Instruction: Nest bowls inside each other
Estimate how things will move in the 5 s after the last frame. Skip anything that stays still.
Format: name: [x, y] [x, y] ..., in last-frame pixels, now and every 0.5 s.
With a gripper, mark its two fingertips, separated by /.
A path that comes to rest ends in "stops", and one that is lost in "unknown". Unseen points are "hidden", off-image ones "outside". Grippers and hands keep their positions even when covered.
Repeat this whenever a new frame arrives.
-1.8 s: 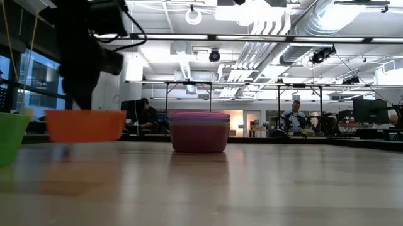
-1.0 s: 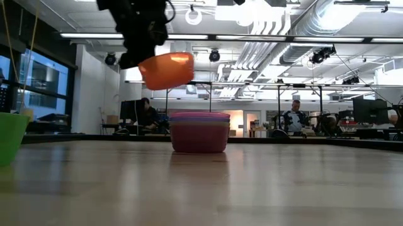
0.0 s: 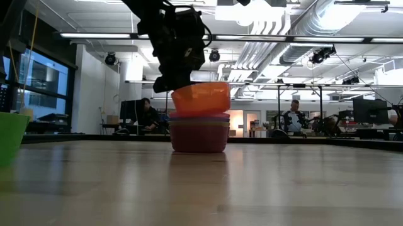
orange bowl: [201, 99] [200, 108] [200, 115] [200, 118] stops
robot's left gripper: [190, 101]/[190, 101] [189, 110]/[189, 110] [189, 112]/[189, 112] [188, 111]/[191, 108] [152, 87]/[149, 80] [98, 73]/[87, 64] [69, 87]/[52, 76] [51, 88]/[27, 76] [34, 105]/[5, 99] [25, 133]/outside [16, 133]/[15, 133]
robot's right gripper: outside outside outside outside outside/[214, 3] outside outside outside outside stops

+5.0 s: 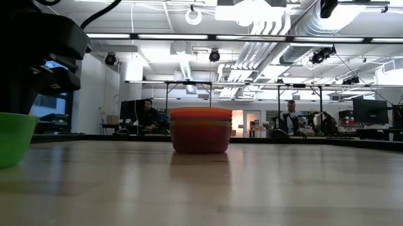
orange bowl: [201, 121] [201, 121] [201, 121] [201, 121] [201, 121] [201, 121] [205, 121] [210, 122] [208, 122] [206, 122] [204, 122]
green bowl: [13, 139] [71, 102] [186, 61] [205, 78] [205, 91] [203, 99] [206, 107] [210, 114] [208, 116] [206, 117] [204, 118]
stack of pink, blue and yellow bowls: [201, 133] [201, 133] [201, 133] [201, 133] [201, 133] [201, 133] [205, 133] [210, 134] [208, 134] [206, 133] [204, 133]
robot's left gripper: [16, 133]/[15, 133] [100, 107]/[100, 107] [178, 70]/[178, 70] [194, 85]/[194, 85] [195, 95]/[195, 95] [193, 100]/[193, 100] [192, 114]/[192, 114] [200, 112]/[203, 110] [199, 113]/[207, 107] [204, 100]/[212, 93] [226, 55]/[231, 48]
robot's right gripper: outside outside outside outside outside outside outside outside outside outside outside/[299, 4]

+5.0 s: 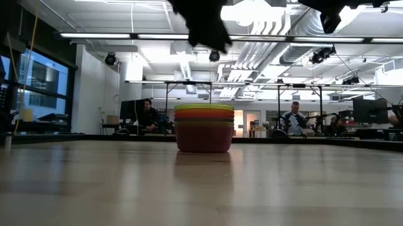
robot's left gripper: [226, 55]/[231, 48] outside outside [151, 20]/[148, 7] [137, 37]/[135, 25] outside outside outside outside [99, 8]/outside [104, 41]/[94, 31]
robot's right gripper: outside/[299, 4] outside outside outside/[323, 1] [330, 4]/[327, 11] [330, 4]/[327, 12] [330, 5]/[327, 13] [330, 5]/[327, 13] [325, 7]/[323, 14] [323, 10]/[320, 17] [322, 11]/[320, 18]

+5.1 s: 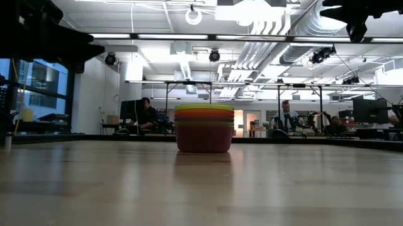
robot's left gripper: [104, 48]/[94, 39] [99, 45]/[85, 36] [101, 46]/[87, 35] [101, 39]/[87, 27] [101, 42]/[87, 29] [97, 36]/[80, 22] [93, 33]/[74, 18] stops
robot's right gripper: [322, 11]/[320, 18] [323, 13]/[321, 21] [324, 12]/[322, 20] [322, 36]/[320, 42] [326, 38]/[324, 42] [323, 34]/[319, 38] [332, 28]/[326, 30] [328, 33]/[323, 35] [326, 39]/[323, 41] [328, 56]/[324, 58] [325, 60]/[321, 61]

